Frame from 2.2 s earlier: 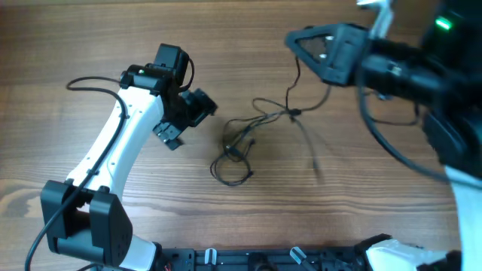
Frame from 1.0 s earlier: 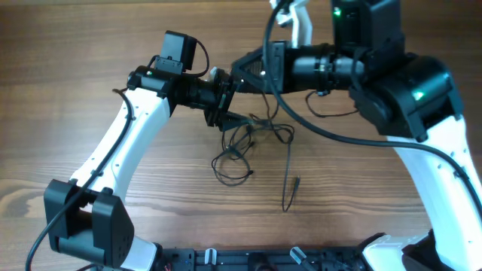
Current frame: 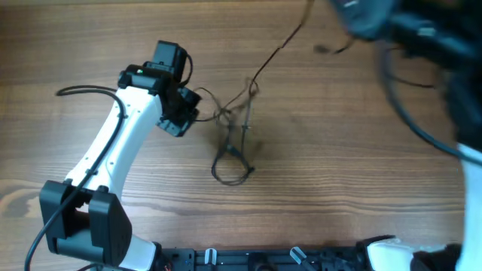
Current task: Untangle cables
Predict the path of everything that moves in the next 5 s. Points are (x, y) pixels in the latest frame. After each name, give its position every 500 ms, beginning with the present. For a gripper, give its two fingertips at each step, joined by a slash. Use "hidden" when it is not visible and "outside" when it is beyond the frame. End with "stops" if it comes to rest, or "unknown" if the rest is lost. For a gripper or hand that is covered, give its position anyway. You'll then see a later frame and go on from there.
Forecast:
thin black USB cable: (267, 79) (324, 71) (354, 66) (355, 92) (348, 106) (325, 105) (325, 105) (325, 105) (324, 105) (319, 106) (316, 108)
long thin black cable: (224, 135) (205, 134) (200, 133) (205, 138) (212, 145) (214, 148) (213, 148) (210, 144) (209, 143) (208, 141) (206, 138)
robot's left gripper: (190, 120)/(190, 120) (139, 124)/(139, 124) (142, 127)/(142, 127) (157, 128)/(160, 123) (157, 135)/(171, 115) (181, 132)/(203, 112) (176, 128)/(208, 108) (152, 131)/(181, 105) stops
robot's right gripper: outside outside outside (467, 23)/(468, 24) (457, 46)/(465, 56) (375, 38)/(413, 59) (322, 63)/(362, 72) (306, 96)/(341, 97) (304, 111)/(333, 110) (309, 121)/(328, 121) (315, 125)/(335, 124)

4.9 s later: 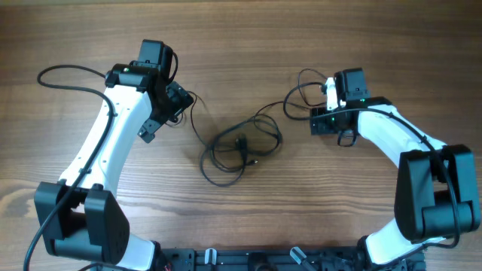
thin black USB cable: (316, 107) (322, 106) (353, 77) (354, 98) (331, 99) (310, 85) (299, 80) (297, 82) (297, 86) (275, 76) (242, 25)
robot's left gripper: (152, 131)/(180, 106) (152, 132)/(180, 106) (154, 132)/(182, 107) (166, 129)/(197, 108) (165, 92)/(199, 76) (244, 93)/(279, 95) (289, 82)/(324, 93) (305, 81)/(318, 85) (293, 89)/(293, 89) (271, 35)/(271, 35) outside
robot's right gripper: (313, 124)/(337, 123) (323, 122)/(324, 122) outside outside (337, 6)/(337, 7) outside outside (309, 2)/(309, 3) (322, 10)/(321, 11) (374, 46)/(384, 80) (364, 72)/(383, 100)

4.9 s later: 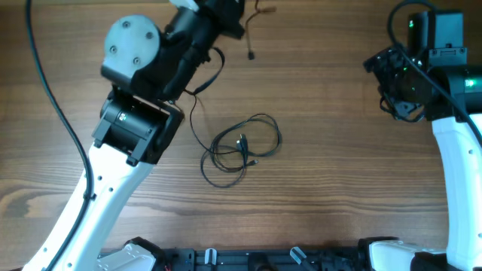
thin black USB cable: (255, 19) (192, 49) (208, 29) (183, 27) (114, 43) (83, 43) (72, 42) (68, 43) stops
robot's left gripper: outside outside outside outside (7, 31)/(30, 2) (25, 66)/(46, 40) (90, 49)/(110, 34) (108, 73)/(122, 63) (122, 68)/(134, 61) (133, 46)/(133, 46) (121, 49)/(135, 37)
robot's right gripper: (371, 67)/(389, 96) (338, 99)/(358, 122) (324, 110)/(345, 129) (304, 117)/(329, 132) (294, 123)/(320, 137) (295, 126)/(322, 140) stops

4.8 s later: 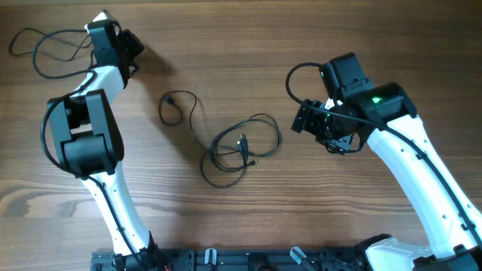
thin black USB cable: (68, 43) (68, 43) (73, 41) (75, 35) (77, 34) stops
robot's left gripper: (129, 41)/(135, 36) (123, 60)/(138, 48) (147, 46)/(147, 46) (104, 27)/(125, 6) (71, 57)/(89, 36) (73, 60)/(73, 60) (61, 54)/(62, 54) (36, 38)/(57, 17) (115, 94)/(130, 62) (174, 132)/(206, 116) (177, 140)/(215, 129)
robot's right gripper: (294, 126)/(323, 141) (293, 127)/(321, 141) (285, 133)/(314, 146) (285, 135)/(315, 147) (284, 132)/(314, 145) (284, 131)/(313, 144) (283, 130)/(312, 143) (284, 137)/(314, 150) (263, 130)/(297, 142) (273, 125)/(308, 137) (288, 127)/(324, 139)

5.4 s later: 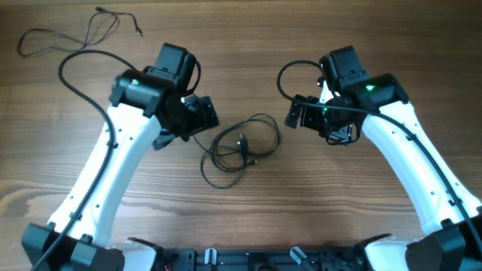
long thin black cable: (206, 138) (206, 138) (206, 138) (206, 138) (208, 135) (211, 129) (208, 117) (197, 109) (194, 111) (181, 113) (147, 72)
thick black cable: (243, 144) (243, 144) (243, 144) (241, 143) (236, 141) (229, 139) (226, 136) (223, 135) (230, 134) (247, 135) (285, 126)
robot's left gripper: (173, 136)/(211, 121) (187, 129)/(221, 111) (187, 149)/(214, 134) (206, 144)/(206, 144) (203, 82)/(203, 82) (210, 69)/(210, 69) (201, 52)/(201, 52) (180, 45)/(180, 45) (165, 63)/(165, 63) (117, 80)/(117, 80) (38, 36)/(38, 36)
robot's right gripper: (287, 122)/(323, 134) (291, 123)/(327, 134) (298, 120)/(335, 132) (298, 119)/(335, 131) (295, 117)/(331, 130) (252, 123)/(279, 125) (201, 124)/(228, 128) (188, 106)/(214, 115) (221, 120)/(221, 120) (291, 119)/(292, 119) (345, 121)/(345, 121)

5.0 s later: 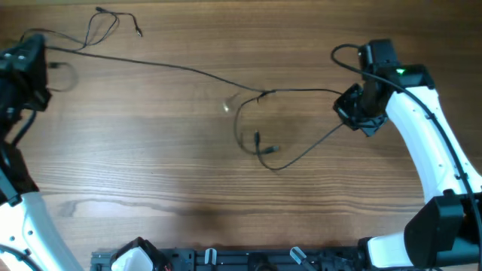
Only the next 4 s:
long thin black cable: (147, 72) (136, 62) (146, 70) (144, 89) (163, 107) (192, 116) (192, 85) (185, 76) (191, 85)
thick black cable: (285, 126) (288, 126) (333, 120) (332, 126) (321, 133) stops
robot's left gripper: (38, 36)/(38, 36) outside outside outside (86, 29)/(86, 29) (141, 56)/(141, 56) (135, 3)/(135, 3) outside (120, 10)/(120, 10)
robot's right gripper: (345, 121)/(345, 121) (349, 117)/(349, 117) (406, 131)/(406, 131) (397, 121)/(407, 139) (335, 96)/(361, 118) (259, 108)/(288, 106) (189, 109)/(214, 89) (180, 94)/(209, 78) (192, 91)/(192, 90)

